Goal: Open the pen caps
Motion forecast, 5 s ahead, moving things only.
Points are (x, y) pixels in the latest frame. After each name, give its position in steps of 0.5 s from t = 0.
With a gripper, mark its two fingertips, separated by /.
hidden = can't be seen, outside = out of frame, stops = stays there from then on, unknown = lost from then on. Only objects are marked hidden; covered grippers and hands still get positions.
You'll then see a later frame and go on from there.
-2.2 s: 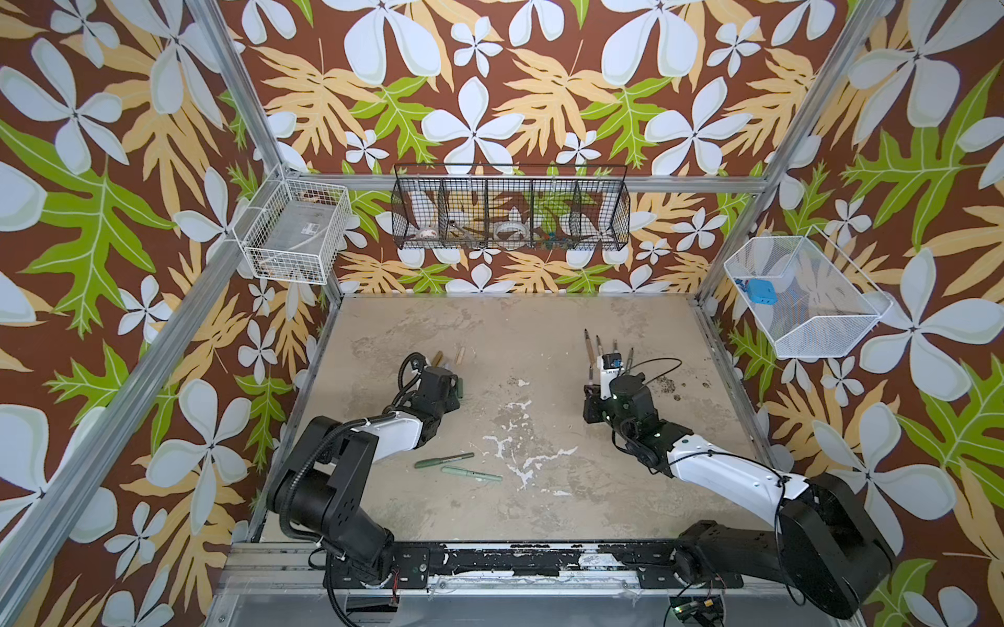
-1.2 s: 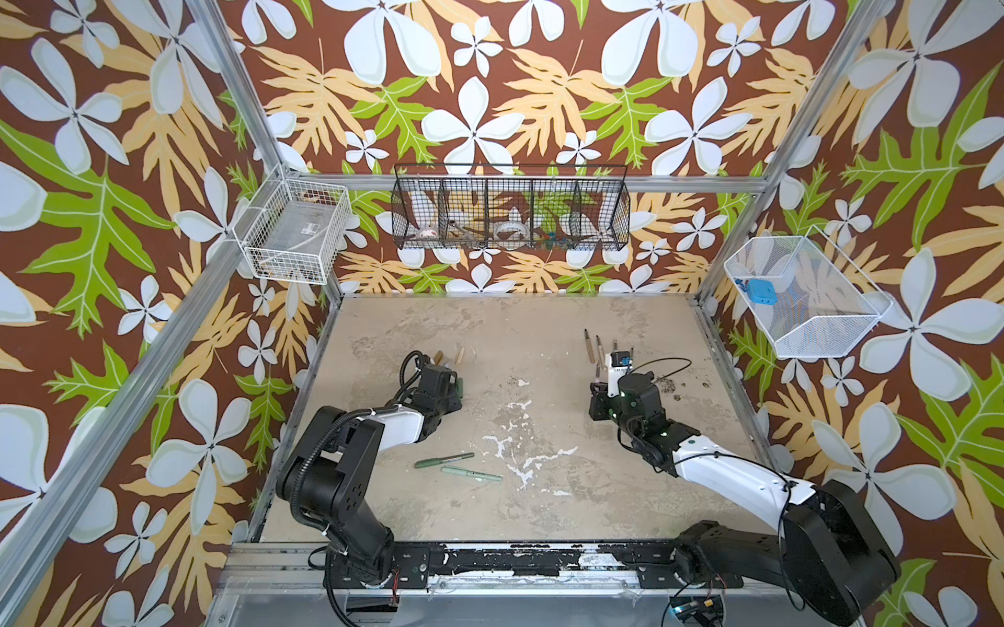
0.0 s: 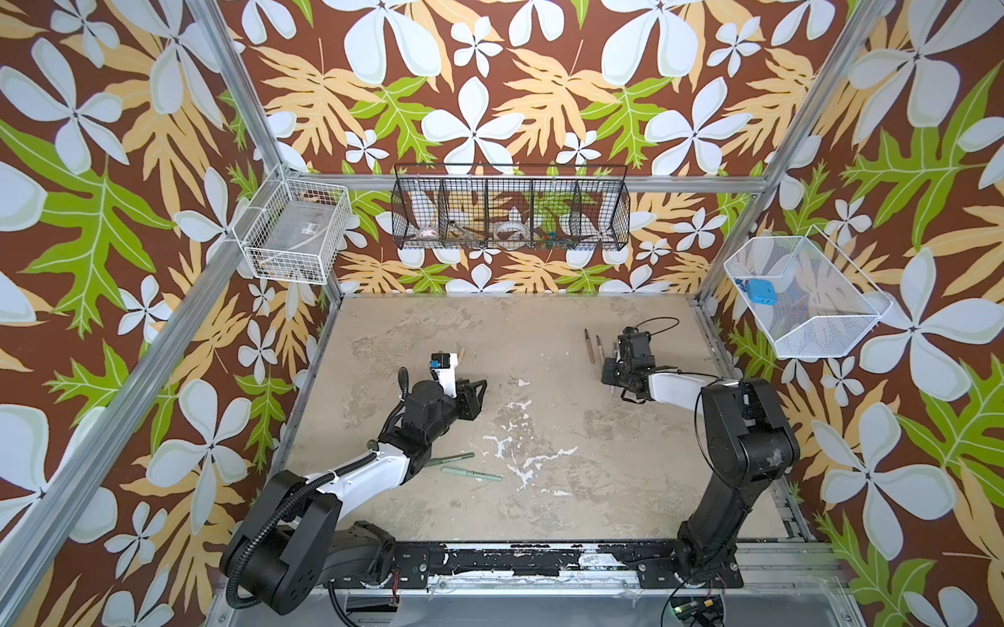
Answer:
robot's left gripper: (470, 382)/(485, 383) (470, 382)/(485, 383) (470, 381)/(485, 382) (469, 381)/(485, 383) (499, 383)/(515, 393) (478, 389)/(496, 392) (487, 412)/(503, 424) (481, 463)/(484, 491) (468, 474)/(467, 493) (475, 475)/(474, 488) (477, 475)/(475, 487)
robot's right gripper: (613, 370)/(614, 370) (611, 369)/(614, 369) (610, 358)/(617, 359) (605, 356)/(617, 358) (587, 387)/(599, 386) (579, 396)/(588, 395) (577, 401)/(585, 399) (573, 406)/(580, 403) (559, 420)/(564, 418) stops

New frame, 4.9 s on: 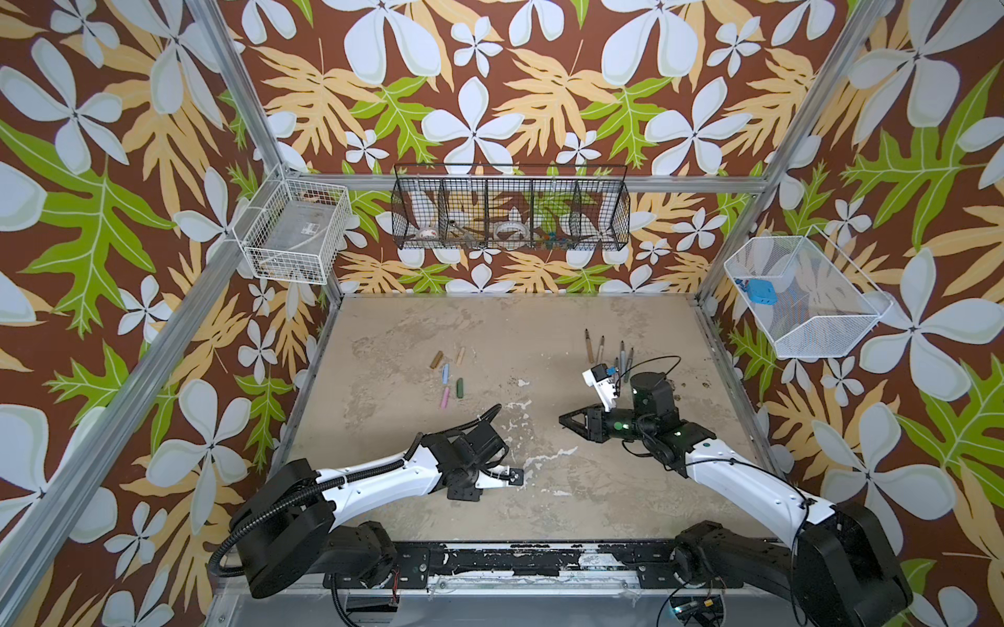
robot's left gripper: (477, 474)/(476, 486) (477, 479)/(476, 486) (478, 479)/(477, 488) (484, 475)/(484, 478) (502, 413)/(503, 416) (502, 419)/(504, 421) (509, 430)/(510, 433) (516, 434)/(517, 436) stops
robot's right gripper: (560, 419)/(565, 418) (560, 419)/(565, 417) (561, 419)/(566, 417) (561, 419)/(566, 417) (562, 415)/(568, 413) (567, 411)/(572, 408) (560, 418)/(566, 414) (539, 432)/(545, 424) (534, 430)/(543, 421) (523, 439)/(530, 430) (526, 434)/(527, 432)

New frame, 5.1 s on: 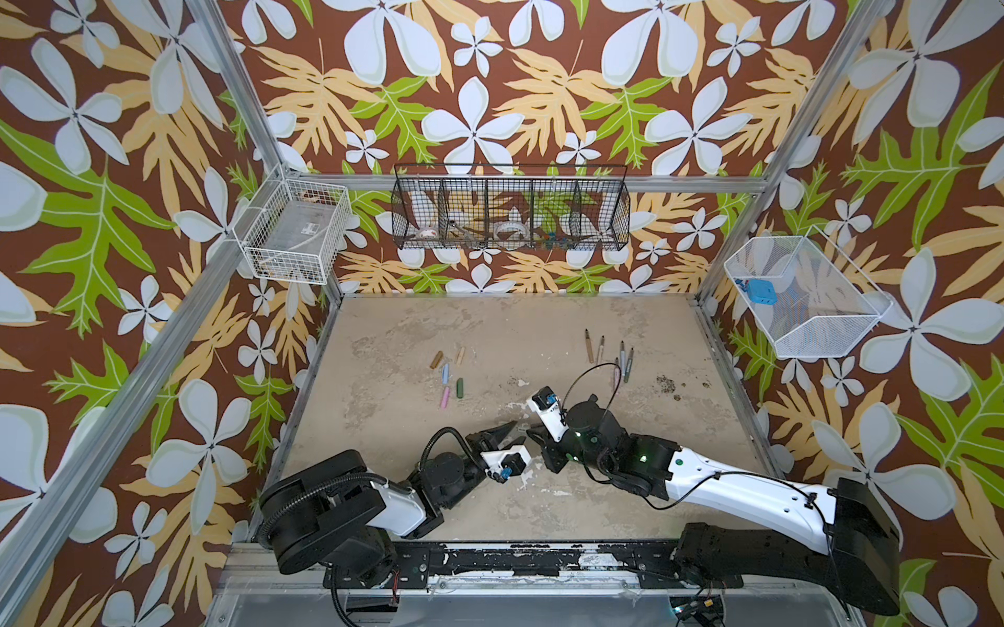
light green pen body: (519, 428) (539, 411) (559, 393) (541, 393) (530, 398) (529, 410) (527, 414) (529, 406) (532, 399) (510, 392) (516, 402)
light green pen cap: (508, 419) (526, 400) (544, 382) (525, 383) (513, 389) (512, 401) (510, 404) (508, 392) (507, 379) (491, 379) (500, 391)
robot's left gripper: (516, 424)/(523, 437) (502, 374)/(531, 391) (500, 396)/(518, 400) (495, 398)/(506, 402) (495, 395)/(503, 401) (499, 395)/(505, 403) (504, 389)/(505, 393) (503, 373)/(503, 376) (511, 374)/(511, 375) (495, 375)/(498, 376) (511, 395)/(514, 397)
robot's right gripper: (529, 431)/(530, 430) (562, 410)/(563, 410) (568, 403)/(570, 402) (549, 395)/(551, 394) (545, 410)/(546, 409) (538, 419)/(539, 418) (535, 419)/(536, 418) (542, 411)/(543, 409) (540, 413)/(547, 401) (543, 403)/(559, 386) (528, 424)/(538, 407)

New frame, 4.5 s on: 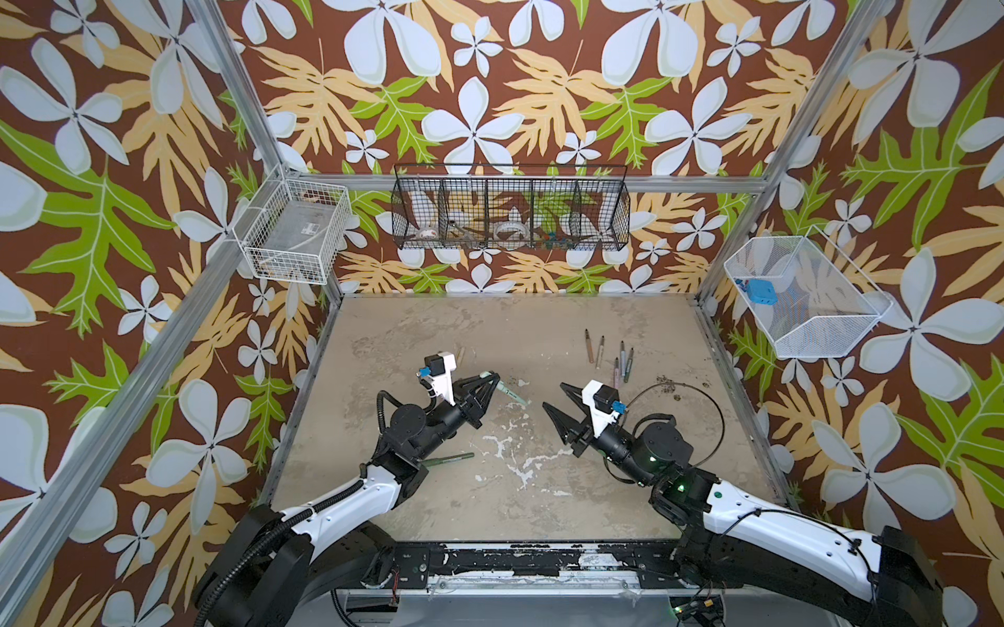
light green pen body: (510, 392) (516, 402) (522, 412) (526, 419) (527, 420) (525, 419) (521, 415) stops
light green pen cap: (491, 379) (500, 391) (509, 402) (515, 410) (516, 411) (513, 409) (509, 404) (510, 405) (508, 405) stops
robot's left gripper: (495, 375)/(498, 376) (511, 395)/(514, 397) (523, 406)/(525, 409) (524, 408)/(526, 411) (530, 410)/(534, 416) (528, 409)/(530, 412) (522, 400)/(524, 402) (526, 408)/(528, 411) (522, 404)/(524, 406) stops
robot's right gripper: (543, 403)/(559, 386) (528, 424)/(538, 407) (518, 430)/(524, 419) (518, 427)/(520, 422) (517, 430)/(518, 428) (514, 429)/(514, 427) (512, 420)/(513, 418) (515, 430)/(516, 428) (507, 425)/(509, 423) stops

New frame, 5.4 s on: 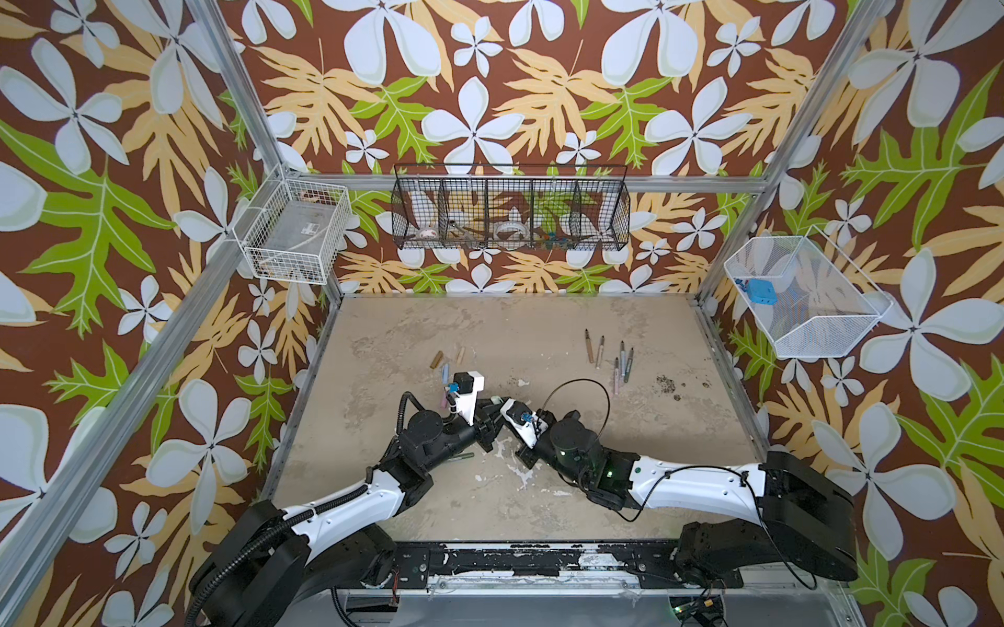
light green pen body: (510, 414) (510, 415) (507, 417) (505, 419) (510, 436) (522, 427) (555, 394) (586, 383) (597, 379) (609, 380) hidden
light green pen cap: (497, 403) (499, 404) (496, 406) (494, 406) (494, 400) (488, 391) (479, 377) hidden hidden hidden hidden
robot's left gripper: (512, 400)/(515, 402) (513, 401)/(515, 403) (509, 403)/(512, 406) (507, 404)/(510, 406) (508, 396)/(510, 399) (501, 388)/(503, 390) (485, 375)/(489, 376) (483, 384)/(486, 384) (482, 394)/(485, 394) stops
robot's right gripper: (503, 420)/(504, 418) (504, 423)/(505, 421) (500, 426)/(501, 424) (500, 427)/(501, 425) (508, 447)/(508, 445) (518, 437)/(519, 435) (551, 400)/(552, 399) (588, 384)/(590, 384) (593, 386)/(595, 385) (607, 385)/(609, 385) (618, 389)/(620, 389)

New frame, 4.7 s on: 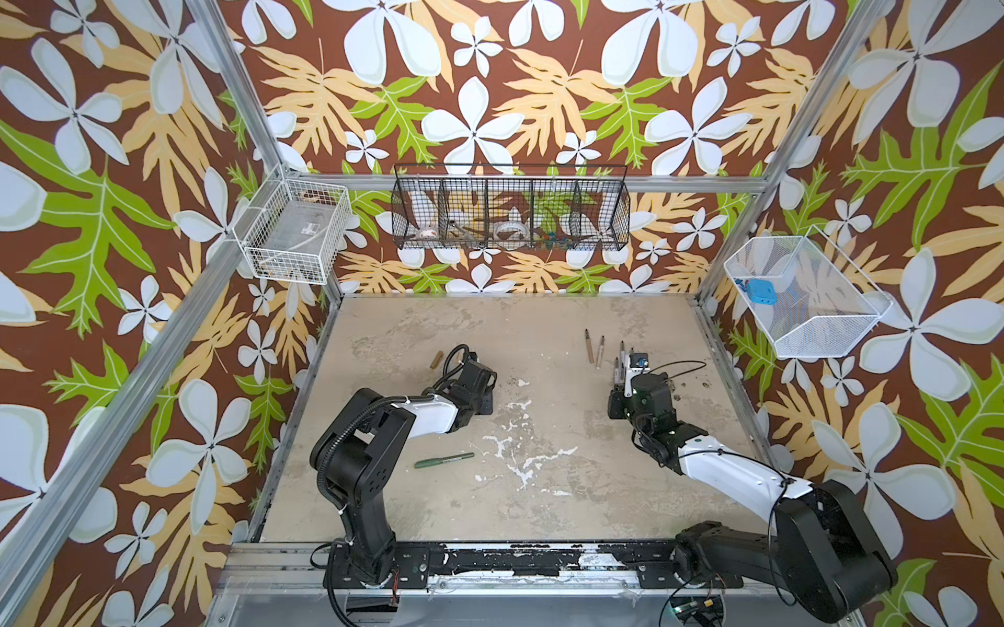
light green pen body: (615, 381) hidden hidden hidden (598, 398) stops
robot's left gripper: (477, 396)/(481, 396) (475, 396)/(481, 396) (477, 396)/(485, 396) (482, 388)/(490, 389) (482, 388)/(489, 388) (497, 386)/(506, 390) (528, 392)/(538, 414) (485, 432)/(490, 460) (468, 448)/(470, 467) (465, 455)/(467, 468) (467, 464)/(467, 468)
robot's right gripper: (617, 386)/(619, 386) (614, 389)/(616, 390) (604, 394)/(606, 394) (601, 396)/(604, 396) (594, 394)/(607, 394) (597, 378)/(610, 376) (570, 397)/(580, 393) (568, 406)/(576, 401) stops

